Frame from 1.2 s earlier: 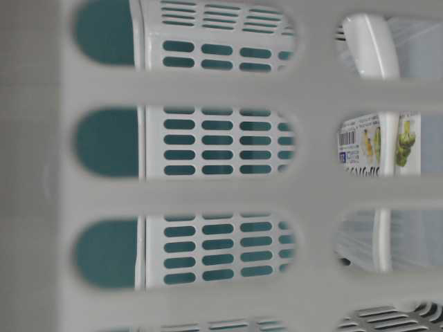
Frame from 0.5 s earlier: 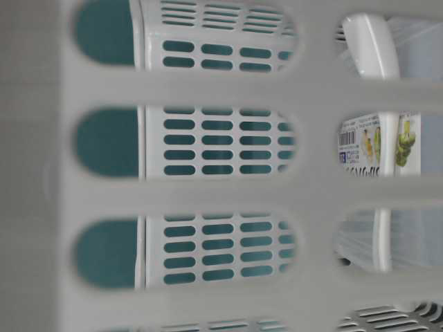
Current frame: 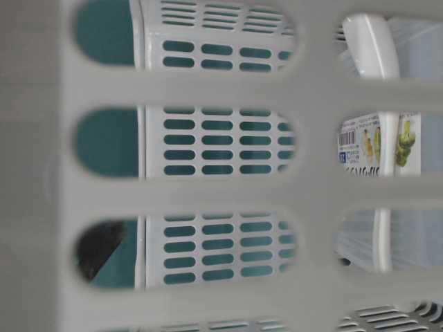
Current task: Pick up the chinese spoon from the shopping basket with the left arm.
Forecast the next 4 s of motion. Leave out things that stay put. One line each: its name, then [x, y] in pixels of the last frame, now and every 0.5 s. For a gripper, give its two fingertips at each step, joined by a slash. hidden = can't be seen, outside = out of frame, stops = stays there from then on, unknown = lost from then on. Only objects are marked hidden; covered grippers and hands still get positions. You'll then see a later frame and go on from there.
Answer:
white chinese spoon: [379, 131] [379, 131] [383, 131] [342, 132] hidden hidden hidden hidden hidden
black and white gripper: [136, 206]/[123, 227] [281, 157]/[257, 161] [391, 144]/[369, 142] [368, 140]/[355, 138] outside outside outside outside outside

